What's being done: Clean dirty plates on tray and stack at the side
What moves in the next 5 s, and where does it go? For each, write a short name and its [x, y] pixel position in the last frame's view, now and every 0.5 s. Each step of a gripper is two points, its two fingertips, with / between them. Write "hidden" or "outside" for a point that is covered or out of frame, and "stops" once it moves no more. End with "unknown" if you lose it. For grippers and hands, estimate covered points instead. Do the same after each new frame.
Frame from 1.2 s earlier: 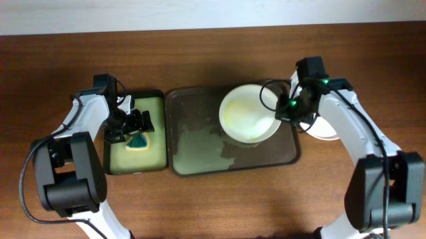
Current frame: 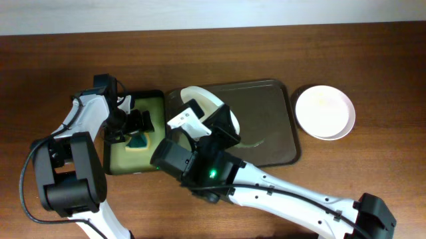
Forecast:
white plate: [210, 114] [244, 131] [234, 137] [243, 132] [269, 114] [294, 101] [311, 106] [324, 111] stops
robot's left gripper: [123, 139]/[150, 130] [123, 139]/[150, 130] [123, 139]/[150, 130] [123, 139]/[150, 130] [124, 139]/[151, 130] [123, 139]/[151, 130] [124, 139]/[151, 130] [125, 137]/[153, 130] [101, 95]/[137, 90] stops
robot's right gripper: [227, 107]/[227, 107] [308, 109]/[323, 116] [256, 137]/[264, 136] [273, 96]/[273, 96] [228, 119]/[228, 119] [355, 108]/[355, 108] [347, 111]/[367, 124] [269, 115]/[298, 116] [270, 114]/[299, 114] [333, 96]/[384, 94] [299, 141]/[334, 137]

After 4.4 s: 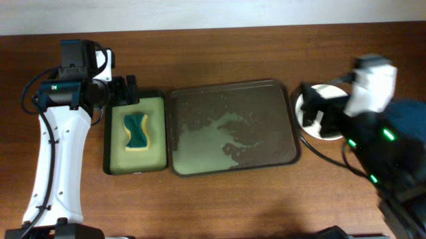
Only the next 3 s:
robot's left gripper: [101, 95]/[137, 90] [101, 95]/[137, 91] [101, 95]/[137, 91] [98, 93]/[135, 89] [88, 174]/[132, 171] [106, 144]/[145, 147] [103, 154]/[140, 150]
robot's right gripper: [291, 84]/[336, 75] [308, 136]/[346, 132] [295, 146]/[329, 141] stops

